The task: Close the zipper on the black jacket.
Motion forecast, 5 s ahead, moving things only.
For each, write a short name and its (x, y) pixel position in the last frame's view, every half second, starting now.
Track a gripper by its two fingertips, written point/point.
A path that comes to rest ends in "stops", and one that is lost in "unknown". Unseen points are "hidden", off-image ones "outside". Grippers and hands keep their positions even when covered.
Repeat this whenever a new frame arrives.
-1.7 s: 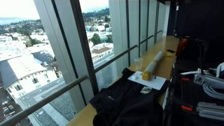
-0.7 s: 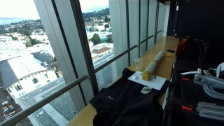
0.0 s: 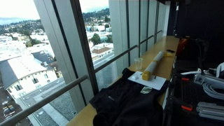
gripper: (189, 4)/(188, 4) (175, 24)/(176, 27) (157, 43)/(157, 49) (155, 50)/(154, 54) (152, 56)/(151, 60) (146, 67)/(146, 72) (142, 76)/(141, 83) (138, 79)/(137, 86) (139, 80)/(137, 86) (137, 82)/(136, 88) (136, 84)/(135, 91)

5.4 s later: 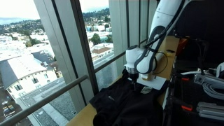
gripper: (136, 84)/(134, 92) (138, 83)/(137, 90) (140, 82)/(138, 89) (139, 82)/(138, 88) (139, 84)/(139, 87) (139, 86)/(139, 87) (139, 86)/(138, 87) (138, 87)/(137, 88) (137, 88)/(136, 89) (136, 88)/(136, 89) (134, 90)/(134, 91)

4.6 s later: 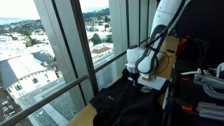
black jacket: (128, 102) (127, 103) (127, 103) (124, 105) stops
white sheet of paper: (147, 80) (147, 81) (146, 81) (144, 83) stops
folded banknote: (146, 90) (145, 90) (145, 90) (143, 92) (142, 93) (142, 93) (142, 93) (142, 93) hidden hidden hidden
gripper: (136, 88)/(136, 89) (134, 90)/(134, 92) (131, 93)/(131, 95) (129, 96)/(128, 98) (128, 97)/(128, 99) (127, 98)/(127, 99) (125, 101)/(125, 102) (123, 102)/(123, 104) (122, 104)/(122, 106) (120, 107)/(120, 109) (116, 111)/(116, 113)

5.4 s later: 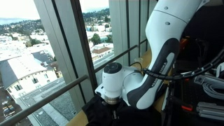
gripper: (113, 114)/(113, 117) (108, 120)/(109, 123) (103, 123)/(104, 125) (100, 125)/outside outside outside outside (88, 117)/outside (101, 88)/(98, 100) (112, 87)/(107, 96) (119, 88)/(115, 96)

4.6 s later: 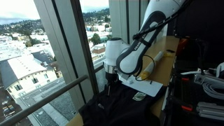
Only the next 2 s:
gripper: (113, 88)/(108, 97) (121, 88)/(117, 96) (126, 85)/(123, 93) (134, 79)/(131, 87) (139, 77)/(137, 84)

